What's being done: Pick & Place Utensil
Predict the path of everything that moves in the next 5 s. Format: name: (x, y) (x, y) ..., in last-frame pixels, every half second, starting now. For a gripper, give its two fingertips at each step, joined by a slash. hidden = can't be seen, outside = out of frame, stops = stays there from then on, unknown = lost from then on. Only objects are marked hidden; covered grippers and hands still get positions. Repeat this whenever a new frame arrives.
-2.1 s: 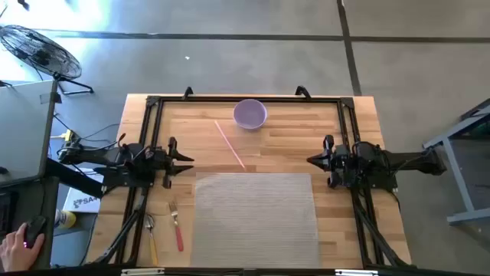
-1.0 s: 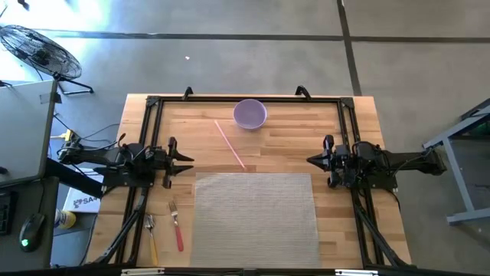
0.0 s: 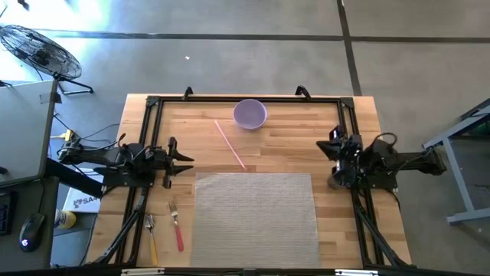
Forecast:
robot's right gripper: (317, 142)/(317, 142) (316, 132)/(316, 132) (277, 132)/(277, 131) (260, 129)/(261, 128) (244, 130)/(245, 129) (246, 132)/(248, 123) (249, 131)/(251, 122) (242, 130)/(244, 122) (246, 129)/(247, 124) (246, 128)/(246, 126) (246, 132)/(246, 132)

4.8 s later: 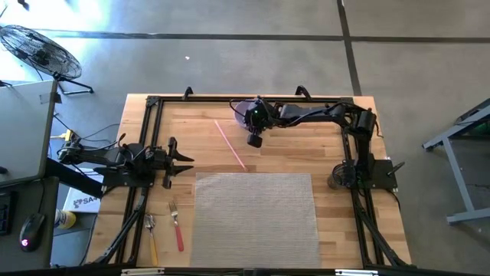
purple bowl: (250, 114) (250, 123) (251, 146) (253, 175) (254, 204) (253, 211) stops
robot's right gripper: (245, 129)/(245, 128) (246, 138)/(246, 138) (247, 165)/(247, 164) (256, 206)/(256, 205) (255, 224)/(255, 224) (254, 232)/(254, 231) (257, 238)/(256, 235) (259, 240)/(257, 232) (273, 222)/(273, 207) (306, 188)/(316, 170) (310, 166)/(323, 150)

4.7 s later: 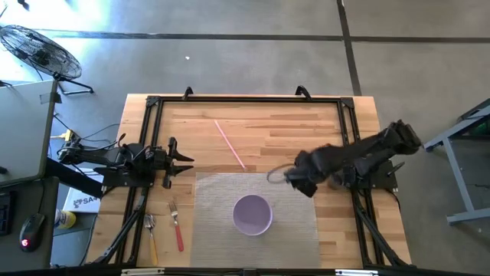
dark translucent cup: (341, 177) (341, 177) (341, 177) (341, 179) (343, 183) (345, 186) (344, 186) (335, 184) (319, 183) (310, 183) (306, 184)
robot's right gripper: (312, 180)/(324, 162) (310, 162)/(324, 147) (309, 163)/(320, 148) (320, 178)/(331, 163) (339, 191)/(350, 176) (338, 195)/(349, 180) (338, 195)/(349, 181) (333, 193)/(345, 179) (308, 183)/(322, 173) (295, 187)/(310, 180) (291, 186)/(306, 179)

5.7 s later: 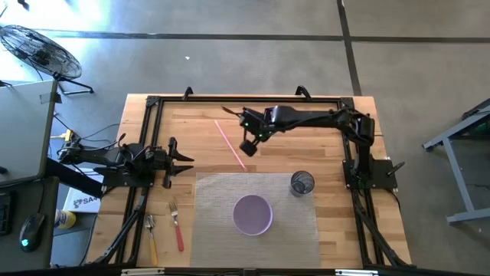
pink straw: (230, 145) (230, 145) (230, 145) (234, 148) (238, 150) (246, 152) (261, 153) (266, 154) (268, 154) (268, 154) (272, 149)
robot's right gripper: (246, 148)/(258, 135) (238, 163)/(247, 152) (240, 164)/(246, 155) (241, 162)/(243, 160) (245, 161)/(245, 161) (282, 160)/(282, 160) (289, 159)/(290, 157) (258, 155)/(260, 149) (250, 155)/(251, 150) (251, 153)/(252, 150) (252, 146)/(252, 146)

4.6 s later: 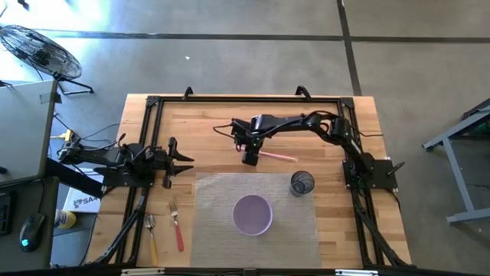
pink straw: (268, 154) (273, 147) (284, 147) (301, 156) (301, 172) (291, 178) stops
robot's left gripper: (195, 162)/(194, 167) (195, 162)/(194, 167) (195, 162)/(194, 167) (195, 162)/(194, 167) (195, 162)/(194, 167) (195, 162)/(194, 167) (195, 162)/(194, 167) (195, 162)/(194, 167) (194, 163)/(193, 168) (193, 170)/(191, 175) (198, 184)/(194, 189)
robot's right gripper: (252, 152)/(252, 151) (250, 143)/(250, 143) (265, 135)/(265, 135) (303, 146)/(303, 146) (301, 168)/(301, 168) (295, 165)/(292, 157) (278, 148)/(277, 134) (256, 127)/(257, 114) (251, 125)/(252, 111) (250, 131)/(251, 118) (251, 145)/(251, 132)

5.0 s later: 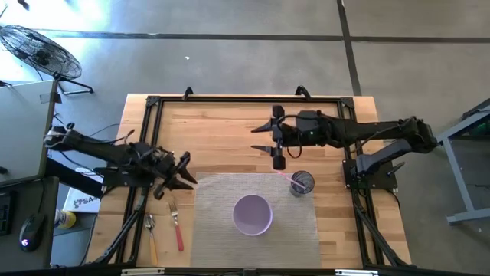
robot's left gripper: (198, 184)/(194, 189) (211, 204)/(210, 210) (201, 239)/(202, 244) (182, 233)/(186, 237) (177, 226)/(185, 231) (172, 229)/(182, 233) (177, 225)/(184, 229) (182, 224)/(186, 227) (181, 220)/(187, 223) (180, 218)/(185, 221) (179, 223)/(184, 226)
robot's right gripper: (251, 145)/(251, 132) (257, 158)/(257, 145) (264, 185)/(262, 171) (266, 197)/(264, 183) stops

